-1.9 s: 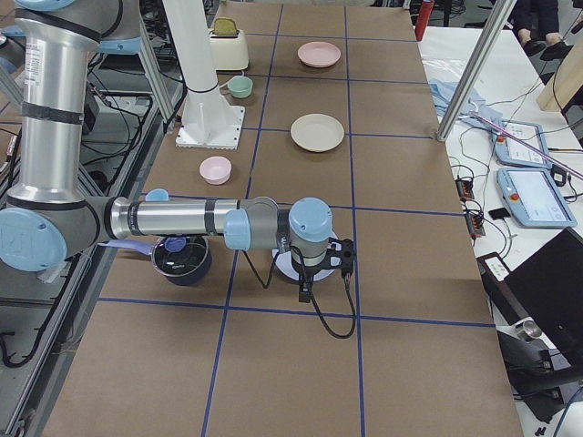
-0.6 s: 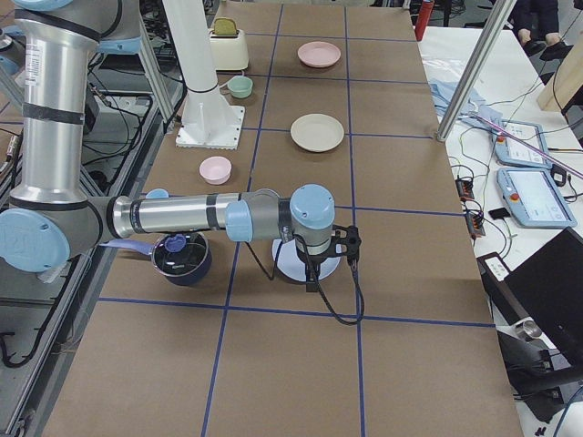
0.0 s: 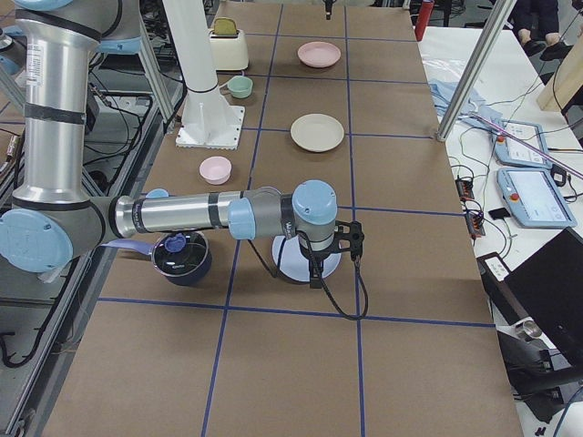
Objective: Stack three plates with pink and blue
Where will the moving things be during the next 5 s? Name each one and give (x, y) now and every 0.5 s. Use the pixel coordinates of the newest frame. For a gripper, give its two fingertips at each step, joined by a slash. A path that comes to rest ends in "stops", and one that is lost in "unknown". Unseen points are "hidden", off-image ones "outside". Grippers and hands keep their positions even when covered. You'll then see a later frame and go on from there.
pink plate: (319, 55) (319, 55) (319, 55) (319, 55) (318, 55) (318, 55) (319, 53) (330, 41) (338, 45) (341, 63) (335, 86)
robot's left gripper: (328, 17)/(327, 22) (320, 33)/(320, 38) (317, 41)/(317, 46) (317, 45)/(317, 47) (317, 46)/(317, 47) (316, 48)/(316, 49) (315, 48)/(315, 48) (323, 31)/(323, 31) (334, 33)/(334, 33) (329, 57)/(329, 57) (322, 77)/(323, 77)
robot's right gripper: (317, 250)/(316, 282) (318, 249)/(318, 281) (319, 248)/(318, 280) (319, 248)/(319, 279) (319, 247)/(319, 278) (319, 247)/(319, 278) (320, 246)/(320, 278) (321, 246)/(321, 277) (319, 245)/(322, 275) (322, 259)/(325, 287) (316, 268)/(320, 295)

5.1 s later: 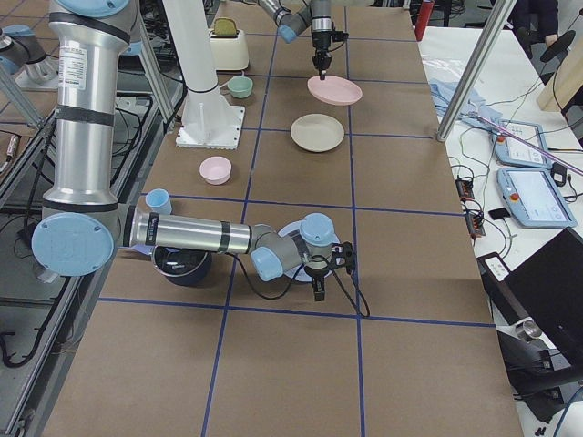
pink plate: (334, 90) (329, 97) (324, 105) (320, 112) (321, 119) (321, 127) (319, 130) stops
light blue plate: (307, 252) (307, 252) (307, 252) (307, 251) (307, 249) (307, 246) (314, 226) (322, 198) (329, 166) (336, 133) (330, 128)
robot's left gripper: (321, 80)/(321, 80) (316, 88)/(317, 88) (311, 95)/(311, 95) (307, 100)/(308, 100) (312, 107)/(312, 107) (311, 108)/(314, 109) (309, 99)/(317, 100) (315, 88)/(321, 89) (324, 68)/(328, 71) (334, 45)/(335, 51) (339, 29)/(337, 36)
robot's right gripper: (315, 270)/(318, 296) (312, 271)/(315, 297) (310, 270)/(313, 294) (308, 274)/(309, 289) (307, 275)/(309, 286) (308, 271)/(308, 273) (314, 259)/(314, 260) (329, 230)/(329, 232) (343, 184)/(343, 185) (334, 153)/(334, 154) (318, 141)/(318, 142)

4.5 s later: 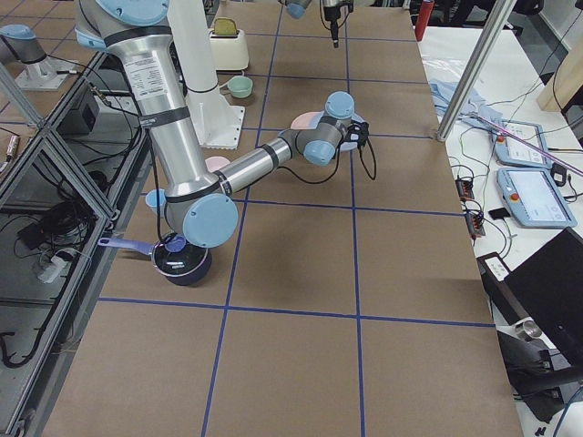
light blue plate: (337, 130) (329, 128) (321, 126) (317, 129) stops
robot's left gripper: (335, 43)/(335, 49) (339, 29)/(337, 36) (339, 28)/(337, 35) (339, 28)/(337, 36) (340, 19)/(336, 27) outside/(339, 6) outside/(337, 3) outside/(332, 5) outside/(327, 3) outside/(324, 1) outside/(323, 1)
robot's right gripper: (332, 151)/(332, 152) (317, 141)/(317, 142) (314, 140)/(314, 142) (322, 130)/(319, 145) (336, 141)/(333, 161) (336, 188)/(341, 208) (323, 223)/(325, 247) (319, 246)/(317, 274) (316, 266)/(312, 297) (312, 280)/(308, 314) (307, 281)/(304, 316)

